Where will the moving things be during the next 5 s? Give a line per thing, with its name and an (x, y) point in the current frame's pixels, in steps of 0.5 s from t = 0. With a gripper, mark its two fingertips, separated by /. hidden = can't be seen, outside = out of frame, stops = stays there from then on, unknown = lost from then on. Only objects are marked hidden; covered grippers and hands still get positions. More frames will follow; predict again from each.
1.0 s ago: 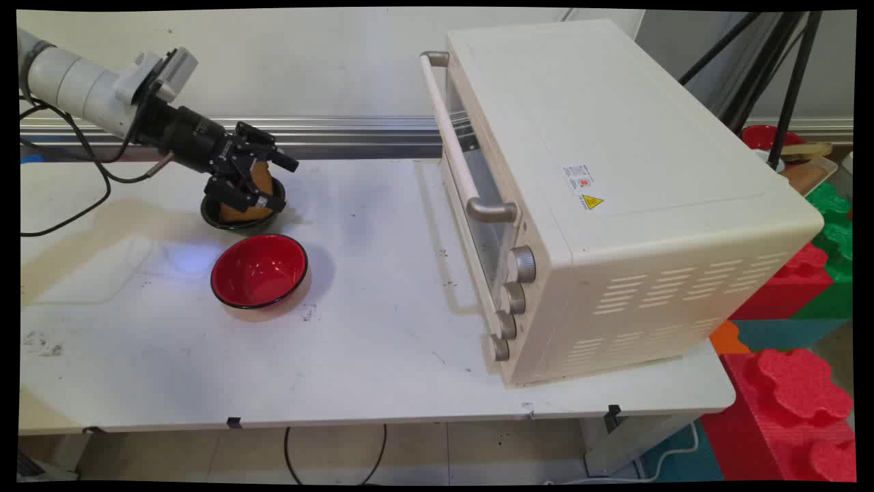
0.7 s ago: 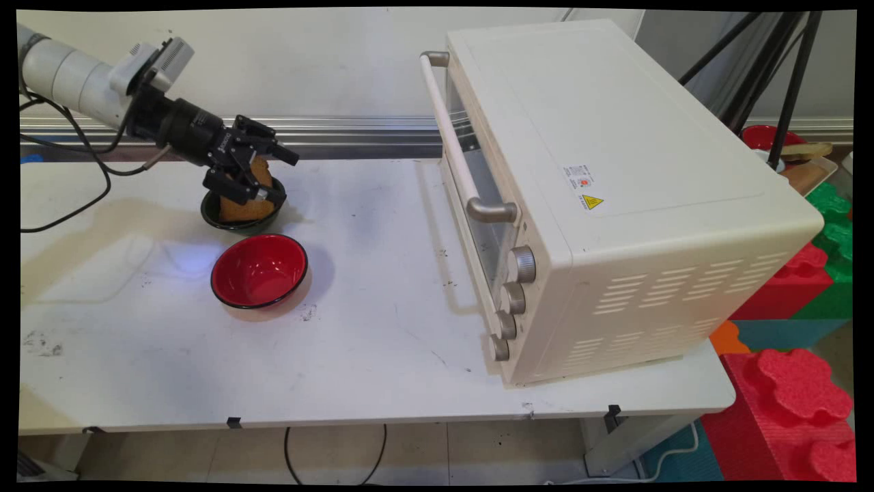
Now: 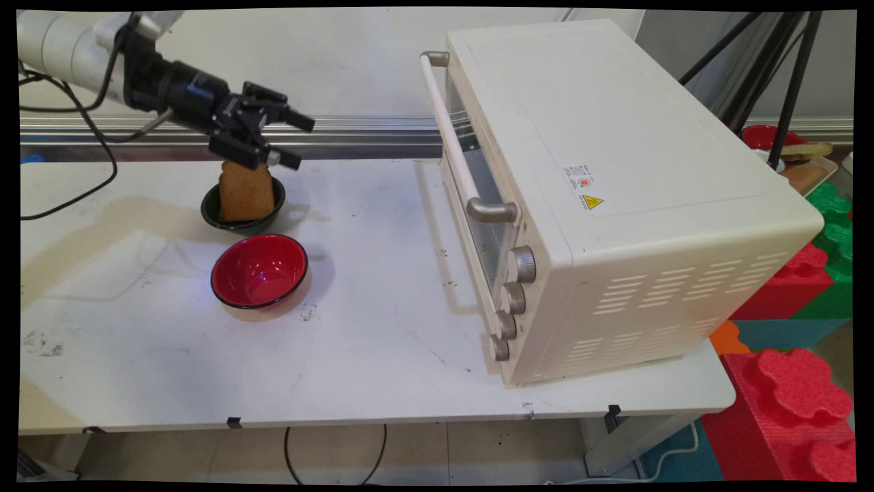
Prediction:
glass oven door with handle: (470, 180) (470, 180) (470, 180) (470, 180) (470, 180) (470, 180) (470, 180) (459, 182) (443, 188) (423, 200) (408, 211)
black two-finger gripper: (313, 126)/(299, 163) (345, 82)/(335, 117) (384, 63)/(379, 97) (417, 62)/(417, 96) (437, 83)/(442, 92) (447, 104)/(454, 102) (452, 110)/(457, 106) (436, 119)/(441, 115) (408, 134)/(412, 130) (376, 161)/(379, 157) (351, 188)/(352, 184)

